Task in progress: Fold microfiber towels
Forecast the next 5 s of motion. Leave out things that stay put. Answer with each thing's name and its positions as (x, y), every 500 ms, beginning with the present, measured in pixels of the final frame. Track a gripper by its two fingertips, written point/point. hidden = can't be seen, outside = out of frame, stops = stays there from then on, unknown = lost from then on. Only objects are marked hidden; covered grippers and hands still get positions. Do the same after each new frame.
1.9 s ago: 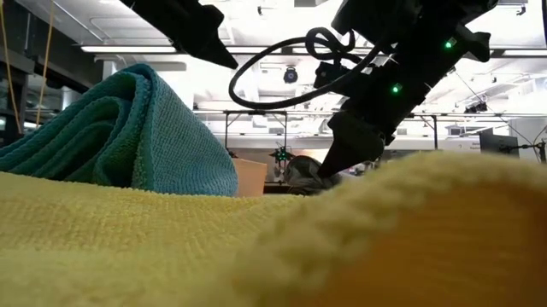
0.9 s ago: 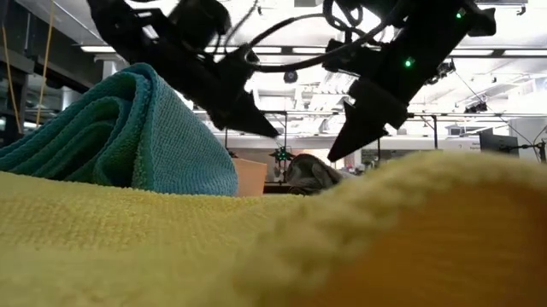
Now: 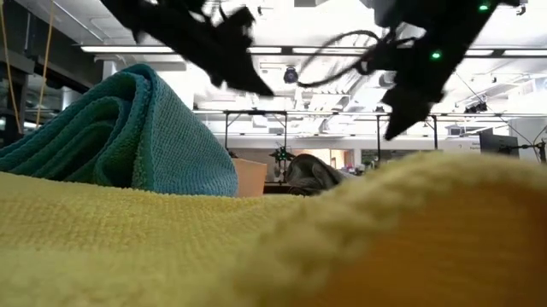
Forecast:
gray towel: (322, 177) (322, 177) (321, 176) (311, 176) (322, 172) (297, 162) (244, 123) (213, 99) hidden hidden hidden
robot's left gripper: (274, 92)/(274, 92) (231, 1)/(231, 1) outside outside (190, 27)/(190, 27) (184, 18)/(184, 18) outside outside stops
robot's right gripper: (389, 138)/(392, 134) (380, 123)/(389, 134) (367, 172)/(377, 186) (357, 195)/(370, 209) (358, 200)/(358, 200) (316, 136)/(317, 136) (270, 55)/(270, 55) (214, 96)/(214, 96) (219, 146)/(219, 146) (227, 160)/(234, 162) (248, 140)/(263, 141)

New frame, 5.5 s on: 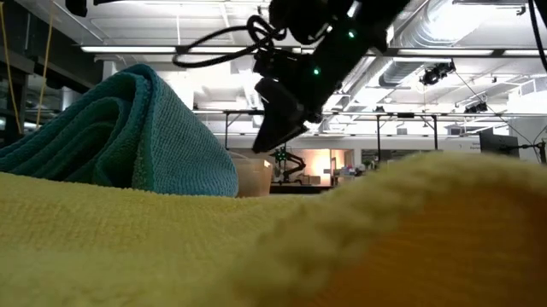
robot's left gripper: outside outside outside outside outside outside outside outside outside (138, 55)/(105, 31) (48, 144)/outside
robot's right gripper: (258, 150)/(265, 149) (251, 174)/(251, 174) (251, 128)/(251, 128) (228, 153)/(228, 153) (207, 178)/(207, 178) (211, 176)/(211, 176) (234, 97)/(234, 97) (306, 90)/(306, 90) (350, 66)/(350, 66) stops

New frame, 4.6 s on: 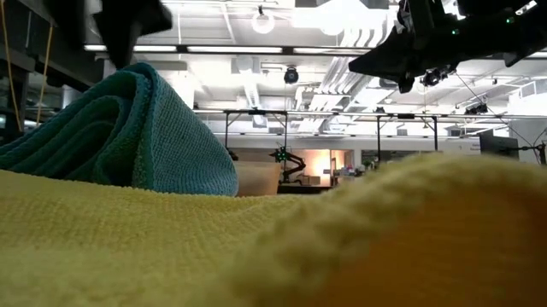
teal towel: (121, 136) (121, 136) (121, 136) (132, 142) (149, 150) (155, 155) stops
pale green towel: hidden hidden hidden hidden (107, 124) (190, 126) (284, 139) (303, 158) (308, 165) (313, 173) (312, 174)
robot's left gripper: (118, 75)/(78, 54) (35, 159)/outside outside outside (135, 91)/(135, 91) (244, 37)/(244, 37) (316, 45)/(316, 45) (340, 106)/(340, 106) (352, 126)/(352, 126) (348, 129)/(348, 129) (343, 127)/(343, 127)
robot's right gripper: (350, 67)/(350, 67) (350, 67)/(350, 67) (350, 67)/(350, 68) (350, 68)/(350, 68) (350, 71)/(350, 71) (351, 74)/(351, 74) (355, 68)/(354, 76) (380, 106)/(375, 114) (389, 186)/(385, 181) (375, 210)/(367, 199) (381, 217)/(380, 217)

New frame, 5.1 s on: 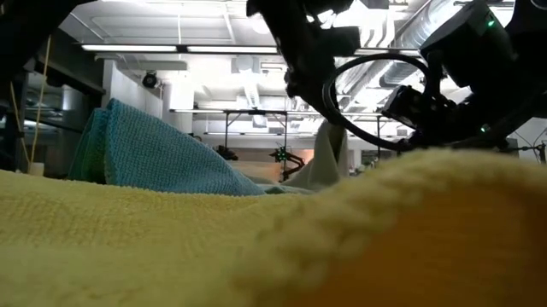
pale green towel: (311, 174) (308, 188) (306, 193) stops
robot's left gripper: (335, 121)/(336, 121) (297, 86)/(298, 84) (273, 155)/(273, 155) (277, 194)/(277, 196) (270, 195)/(273, 194) (270, 194)/(275, 188) (281, 190)/(287, 182) (281, 195)/(290, 187) (285, 196)/(291, 190) (277, 198)/(273, 203) (280, 195)/(278, 200)
robot's right gripper: (381, 217)/(380, 217) (379, 154)/(379, 154) (399, 160)/(399, 160) (395, 157)/(395, 157) stops

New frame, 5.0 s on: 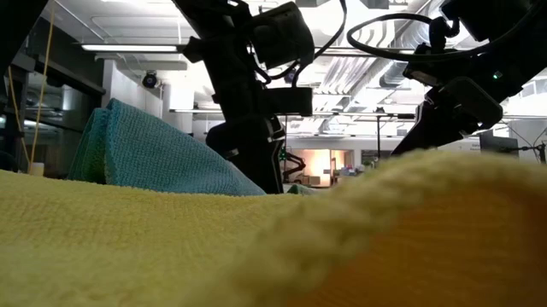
robot's left gripper: (280, 195)/(278, 200) (287, 185)/(286, 186) (281, 108)/(281, 108) (275, 147)/(275, 148) (291, 169)/(288, 171) (287, 198)/(281, 201) (287, 204)/(280, 207) (286, 204)/(284, 205) (285, 204)/(278, 209) (295, 188)/(288, 193) (294, 190)/(287, 199)

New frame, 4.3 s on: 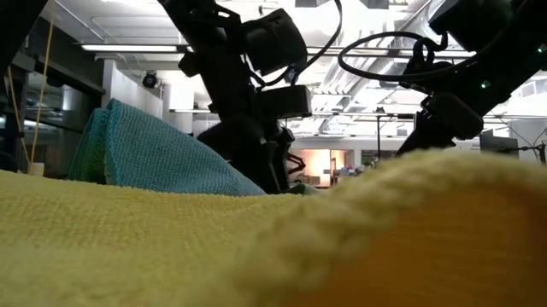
pale green towel: (306, 192) (306, 191) (306, 190) (306, 190) (306, 191) (306, 190) (297, 169) (285, 140) (281, 138) stops
robot's left gripper: (288, 200)/(281, 206) (293, 193)/(286, 200) (298, 186)/(293, 195) (303, 180)/(299, 188) (305, 184)/(300, 194) (310, 182)/(307, 191) (294, 135)/(294, 135) (275, 51)/(275, 51) (262, 56)/(262, 56) (259, 55)/(259, 55) (258, 54)/(258, 54)
robot's right gripper: (393, 162)/(393, 161) (394, 163)/(394, 162) (394, 163)/(394, 162) (394, 163)/(394, 162) (394, 163)/(394, 162) (394, 163)/(394, 162) (401, 173)/(401, 172) (407, 189)/(404, 184) (420, 198)/(417, 195) (409, 198)/(411, 199) (406, 196)/(407, 198)

